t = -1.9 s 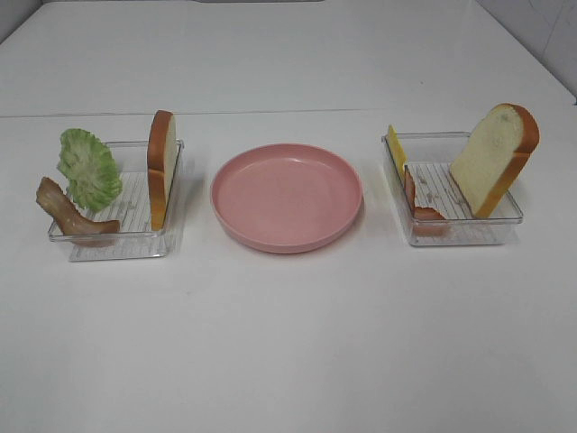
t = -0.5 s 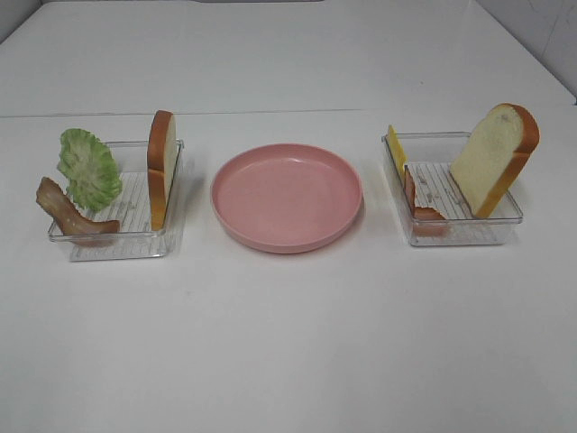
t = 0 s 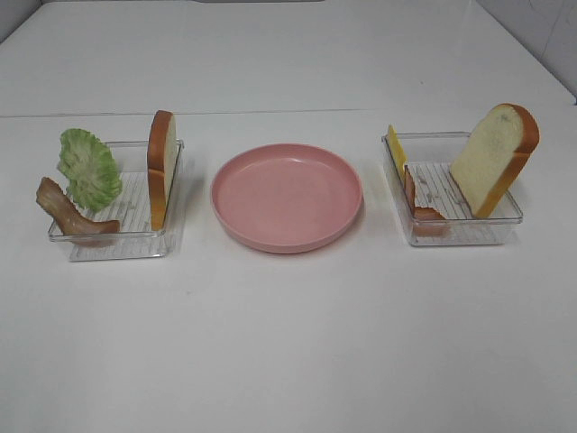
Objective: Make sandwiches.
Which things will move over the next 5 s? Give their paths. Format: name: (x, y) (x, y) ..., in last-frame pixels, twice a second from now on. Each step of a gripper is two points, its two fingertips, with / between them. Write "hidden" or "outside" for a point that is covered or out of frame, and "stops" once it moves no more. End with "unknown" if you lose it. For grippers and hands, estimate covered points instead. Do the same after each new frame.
white bread slice: (161, 170) (161, 170) (161, 170) (161, 170) (162, 170) (162, 172) (162, 173) (161, 170) (176, 94) (262, 99) (290, 143)
left gripper: outside outside outside (98, 87)/(170, 78) (113, 101)/(174, 95) (135, 123)/(180, 122) (157, 145)/(186, 148) (152, 137)/(179, 146) (151, 50)/(185, 60) (224, 66)/(261, 67) (252, 115)/(285, 112)

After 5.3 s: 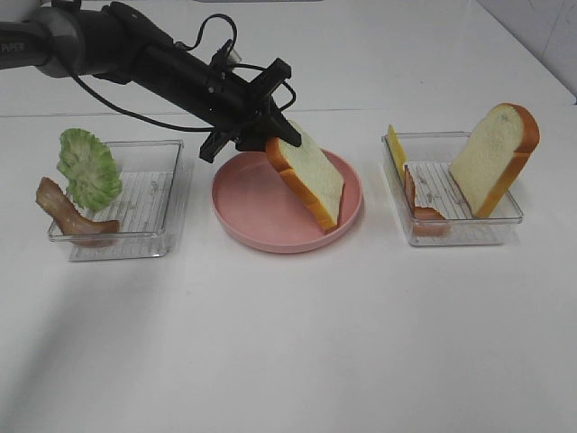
white bread slice: (306, 174) (295, 174) (287, 177) (282, 187) (279, 194) stops
left gripper: (268, 149)/(299, 144) (257, 144)/(306, 132) (245, 128)/(304, 116) (231, 97)/(290, 93) (199, 50)/(259, 52) (115, 12)/(180, 11) (45, 54)/(111, 52) (22, 112)/(85, 112) (40, 152)/(93, 153) (56, 165)/(89, 167) (67, 163)/(77, 168)

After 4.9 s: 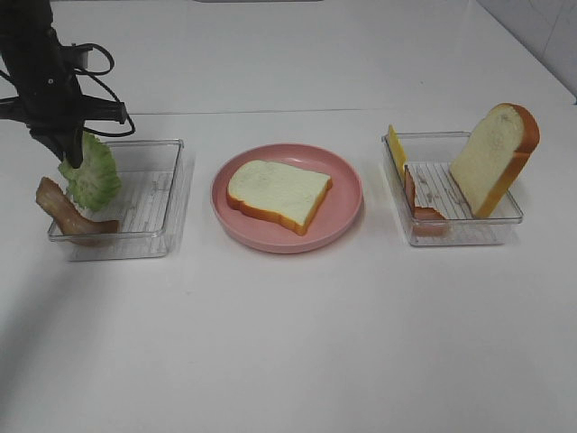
green lettuce leaf: (90, 170) (94, 131) (152, 126) (236, 144) (320, 161) (299, 174) (289, 185) stops
left gripper: (67, 163)/(77, 168) (75, 125)/(87, 130) (136, 121)/(148, 124) (221, 140)/(233, 142) (306, 160)/(318, 160) (274, 170)/(291, 169) (233, 163)/(275, 156) (166, 99)/(220, 97) (101, 49)/(164, 53) (49, 73)/(117, 75) (0, 128)/(67, 128)

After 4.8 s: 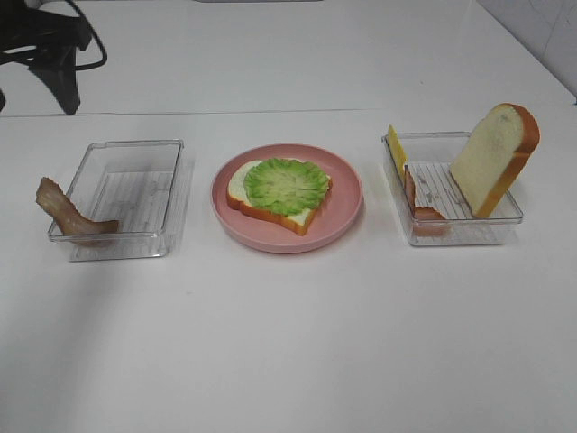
brown bacon strip: (73, 216) (73, 216) (73, 216) (73, 216) (73, 216) (74, 216) (96, 198) (167, 128) (238, 126) (305, 156) (300, 159)
left gripper: (0, 114)/(71, 115) (0, 150)/(60, 149) (3, 178)/(69, 177) (14, 200)/(78, 198) (31, 204)/(73, 203) (45, 203)/(64, 203) (71, 184)/(81, 183) (143, 116)/(151, 111) (223, 111)/(232, 104) (302, 136)/(310, 129) (278, 152)/(286, 146)

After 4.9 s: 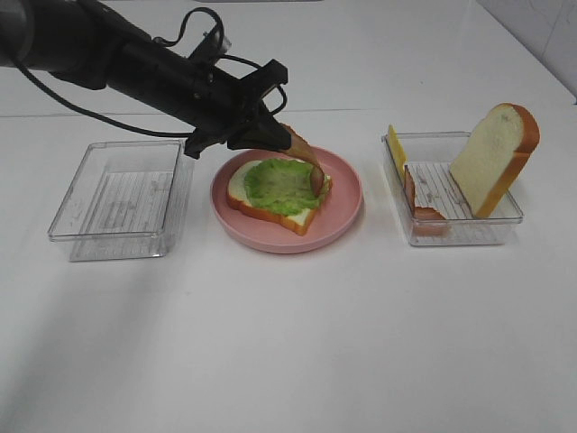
brown bacon strip: (305, 157) (268, 170) (262, 178) (259, 181) (256, 182) stops
left gripper: (283, 151)/(291, 144) (243, 161)/(251, 154) (228, 167)/(259, 150) outside outside outside outside outside outside outside outside

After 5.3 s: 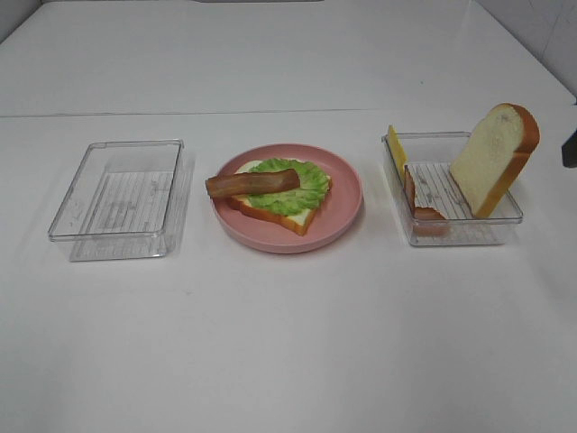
reddish bacon strip: (421, 207) (421, 207) (421, 207) (422, 207) (416, 201) (355, 164) (295, 128) (248, 111) (235, 133) (255, 153) (277, 168)
right gripper: (565, 166)/(575, 171) (472, 134)/(532, 138) (395, 156)/(451, 153) (395, 187)/(437, 185) (402, 182)/(409, 184) (349, 143)/(356, 146) (296, 103)/(302, 108) (254, 82)/(259, 88) (237, 99)/(241, 105) (261, 126)/(266, 131) (302, 159)/(307, 162)

